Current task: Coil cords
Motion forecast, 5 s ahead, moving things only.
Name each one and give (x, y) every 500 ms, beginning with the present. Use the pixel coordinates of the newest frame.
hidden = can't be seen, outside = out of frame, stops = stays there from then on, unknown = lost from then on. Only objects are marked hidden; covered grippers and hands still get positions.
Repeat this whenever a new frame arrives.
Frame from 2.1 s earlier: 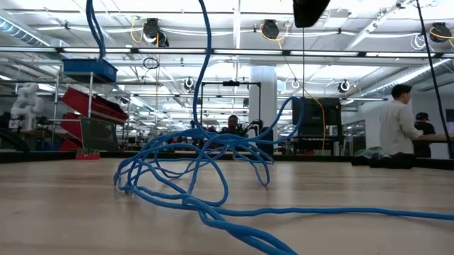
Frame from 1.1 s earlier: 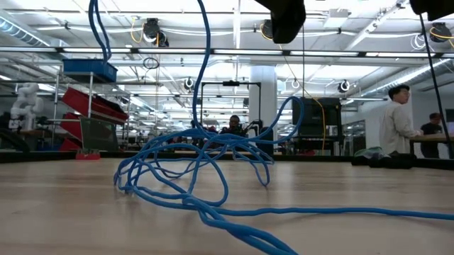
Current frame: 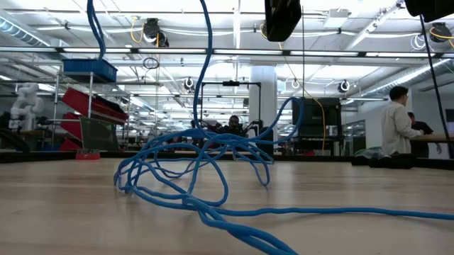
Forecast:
blue cord: (206, 155) (206, 154) (206, 154) (206, 157) (206, 159) (205, 160) (202, 161) (197, 161) (190, 154) (204, 159) (207, 155)

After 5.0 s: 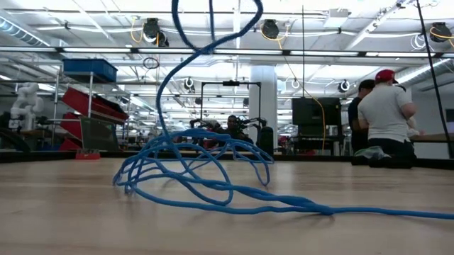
blue cord: (207, 155) (209, 155) (209, 155) (212, 160) (220, 161) (226, 162) (227, 162) (223, 162) stops

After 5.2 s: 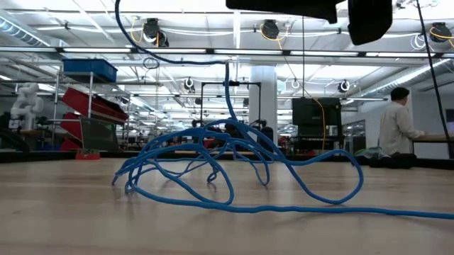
blue cord: (221, 161) (224, 161) (227, 162) (230, 162) (227, 159) (221, 153) (220, 150) (226, 155) (226, 165) (225, 164) (231, 166)

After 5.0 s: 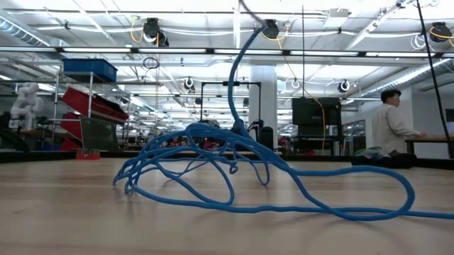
blue cord: (231, 166) (230, 159) (224, 152) (224, 152) (226, 154) (227, 158) (227, 160) (227, 161) (228, 161) (226, 160) (216, 155)

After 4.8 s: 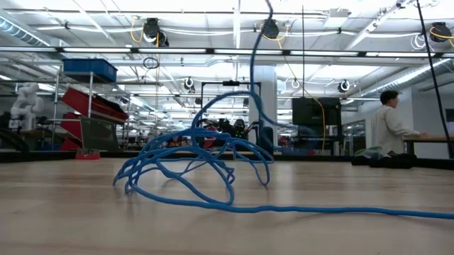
blue cord: (221, 157) (208, 154) (204, 152) (201, 153) (199, 153) (200, 153) (200, 154) (197, 156) (200, 155) stops

